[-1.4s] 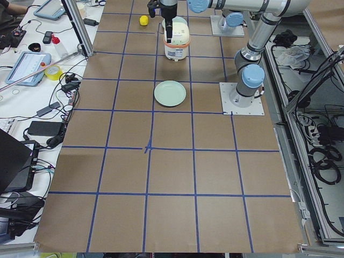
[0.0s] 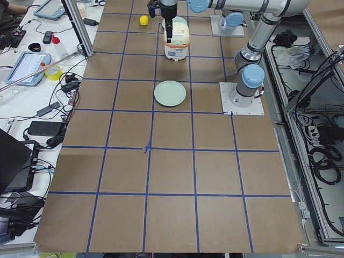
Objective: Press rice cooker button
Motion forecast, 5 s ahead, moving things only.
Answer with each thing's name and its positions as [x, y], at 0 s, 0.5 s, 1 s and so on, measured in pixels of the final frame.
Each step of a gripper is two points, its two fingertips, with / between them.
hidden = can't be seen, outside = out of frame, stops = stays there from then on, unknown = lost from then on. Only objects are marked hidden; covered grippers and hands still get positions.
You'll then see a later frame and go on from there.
right gripper: outside outside outside outside [175, 14]/[175, 13] [176, 18]/[176, 17] [176, 22]/[176, 22] [176, 23]/[176, 23] [174, 21]/[174, 20] outside outside

